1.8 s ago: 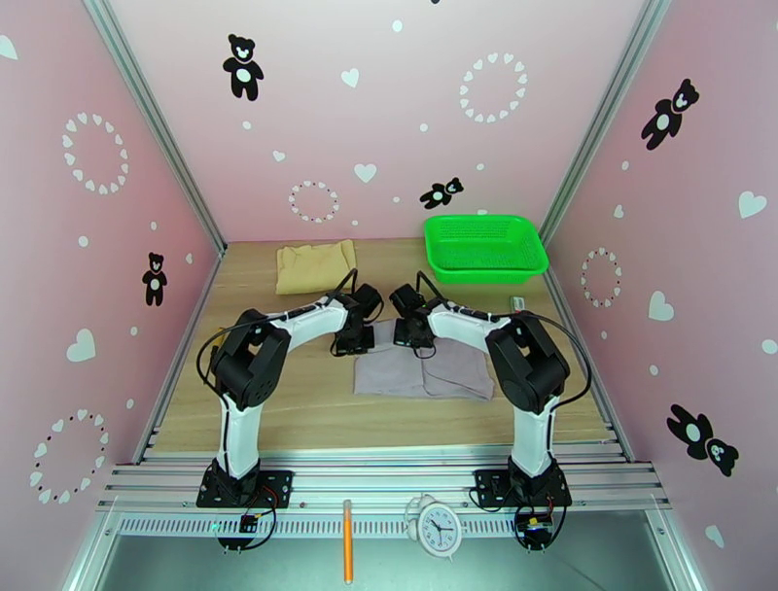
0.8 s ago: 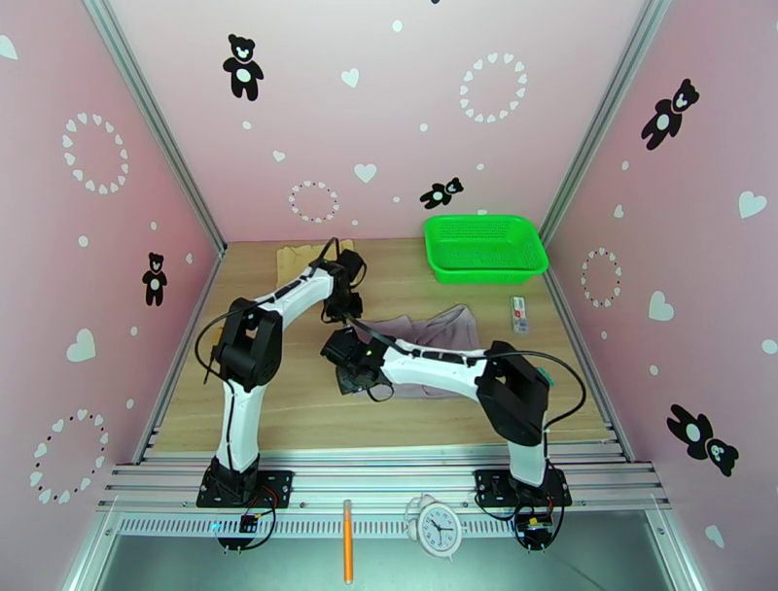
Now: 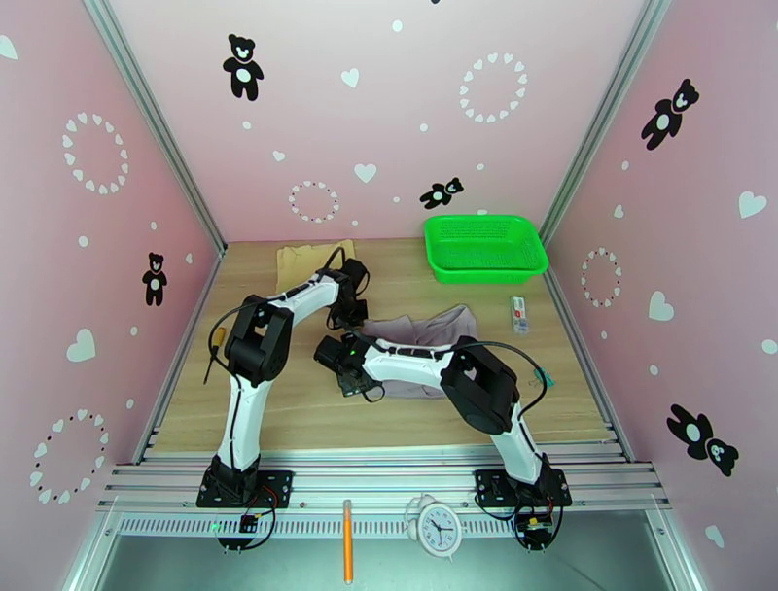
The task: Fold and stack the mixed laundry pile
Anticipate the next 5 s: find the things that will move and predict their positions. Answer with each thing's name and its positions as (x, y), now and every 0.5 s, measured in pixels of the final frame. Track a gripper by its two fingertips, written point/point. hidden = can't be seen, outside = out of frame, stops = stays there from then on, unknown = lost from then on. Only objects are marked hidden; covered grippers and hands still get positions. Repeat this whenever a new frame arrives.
grey-mauve shirt: (421, 357) (406, 366) (371, 374) (363, 376) stops
left gripper: (362, 322)/(359, 325) (353, 322)/(349, 325) (324, 325)/(315, 332) (336, 312)/(325, 319) (372, 320)/(360, 325) (448, 411)/(435, 407) (445, 419)/(431, 413) (441, 426)/(428, 420) (434, 430)/(421, 422) (430, 418)/(421, 413) (423, 410)/(418, 409)
right gripper: (346, 394)/(353, 393) (326, 399)/(332, 398) (298, 405)/(307, 402) (343, 378)/(355, 376) (404, 345)/(418, 348) (442, 331)/(458, 340) (438, 333)/(454, 341) (434, 334)/(451, 342) (427, 331)/(446, 339) (416, 322)/(433, 331) (416, 326)/(427, 332)

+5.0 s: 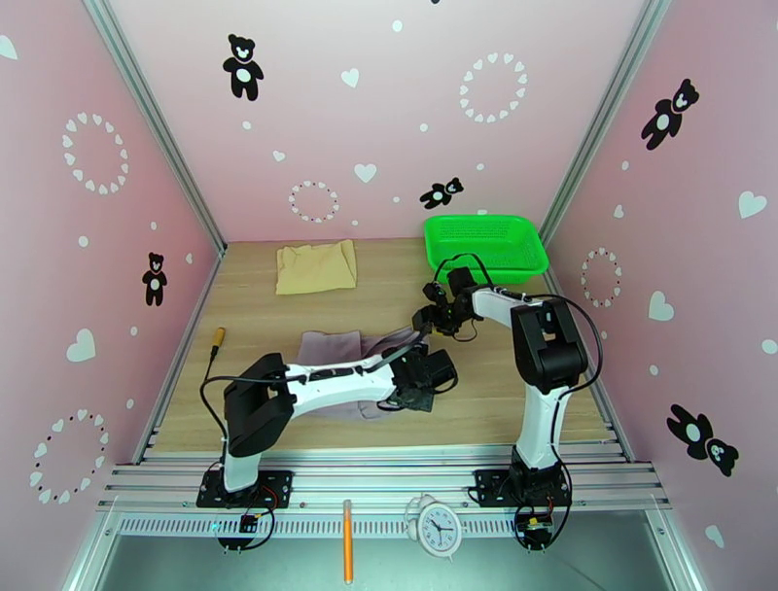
grey-mauve shirt: (362, 376) (361, 375) (360, 374) (358, 373) (354, 372) (341, 371) (330, 374) (325, 377) stops
left gripper: (423, 410)/(418, 409) (420, 407)/(416, 406) (416, 404)/(411, 403) (410, 400)/(406, 399) (398, 399)/(393, 398) (356, 404)/(351, 403) (320, 408)/(316, 407) (304, 412)/(299, 413) (299, 402)/(294, 405) (296, 390)/(286, 396) (299, 392)/(286, 399)
right gripper: (416, 326)/(427, 332) (419, 329)/(425, 334) (419, 330)/(423, 334) (417, 329)/(420, 333) (408, 324)/(412, 328) (372, 307)/(376, 311) (339, 314)/(343, 318) (319, 326)/(325, 330) (305, 323)/(318, 330) (298, 314)/(316, 323) (298, 312)/(319, 322)

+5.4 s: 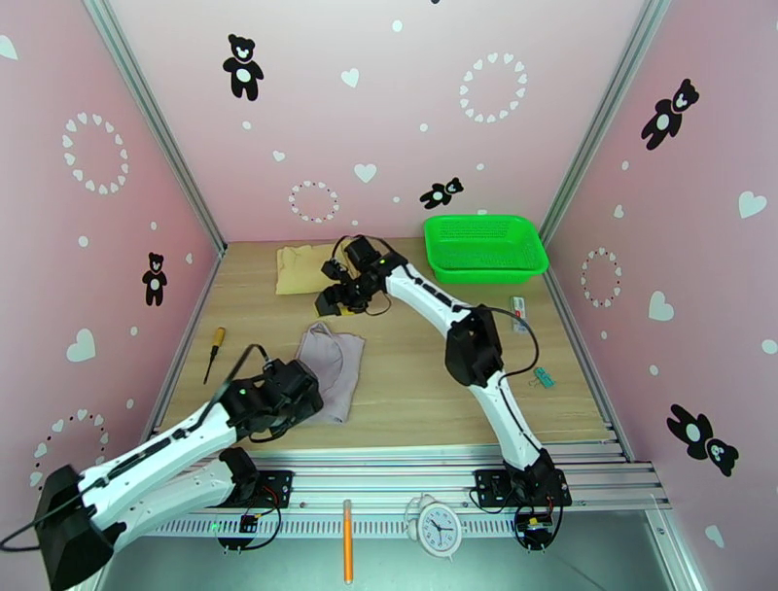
grey-mauve shirt: (322, 377) (322, 377) (323, 377) (334, 370) (344, 364) (344, 364) (344, 364) (343, 364) (335, 348) (326, 309) (320, 261)
left gripper: (312, 411)/(298, 421) (317, 415)/(290, 448) (321, 395)/(291, 438) (323, 363)/(290, 393) (333, 333)/(298, 355) (328, 331)/(299, 347) (328, 355)/(299, 372) (320, 360)/(305, 369) (313, 345)/(307, 349) (305, 306)/(301, 310) (295, 261)/(292, 265)
right gripper: (320, 310)/(343, 314) (349, 330)/(370, 326) (339, 337)/(360, 332) (358, 358)/(375, 357) (370, 368)/(386, 369) (373, 357)/(390, 361) (368, 360)/(387, 366) (368, 358)/(379, 363) (354, 336)/(359, 340) (345, 299)/(349, 303) (346, 259)/(350, 264)

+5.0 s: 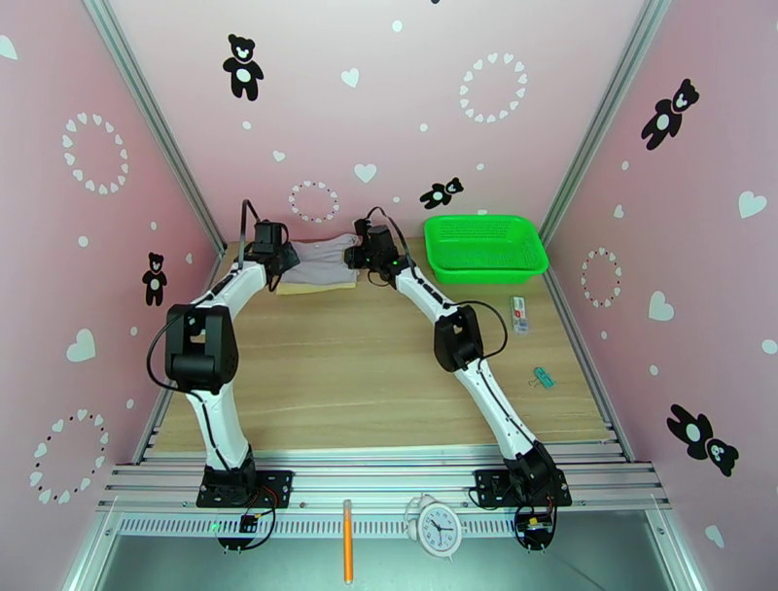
left gripper: (295, 261)/(292, 265) (302, 258)/(293, 267) (306, 254)/(288, 271) (297, 240)/(270, 255) (266, 209)/(229, 216) (298, 253)/(277, 258) (355, 245)/(344, 250) (362, 253)/(353, 259) (340, 259)/(333, 263) (310, 270)/(300, 276) (280, 281)/(266, 289)
right gripper: (346, 259)/(350, 264) (344, 258)/(351, 264) (340, 261)/(353, 271) (345, 247)/(359, 257) (357, 218)/(371, 226) (368, 238)/(377, 247) (394, 278)/(403, 285) (419, 289)/(427, 298) (435, 306)/(443, 315) (459, 320)/(470, 328) (483, 334)/(496, 340)

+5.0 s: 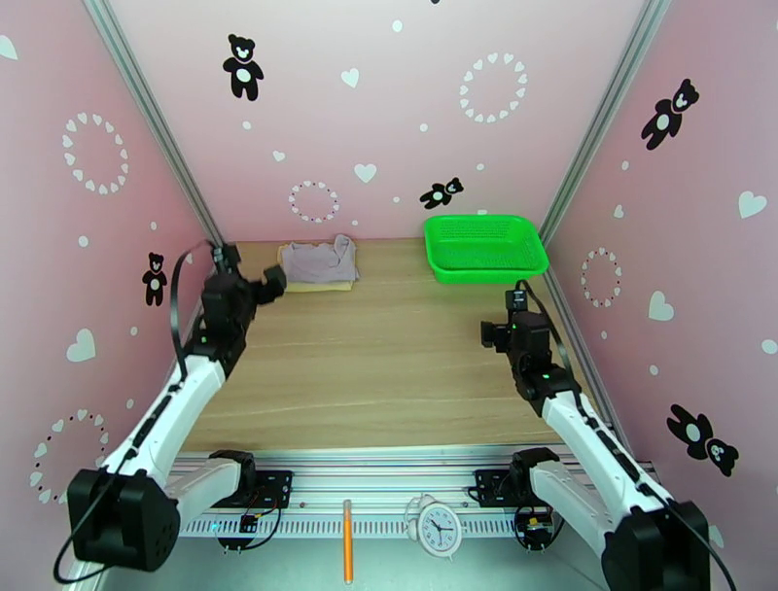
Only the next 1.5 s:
left gripper: (280, 281)/(266, 289) (277, 342)/(266, 352) (286, 319)/(275, 327) (286, 319)/(275, 327)
right gripper: (483, 334)/(496, 340) (477, 345)/(491, 350) (469, 326)/(484, 331) (468, 328)/(483, 333)

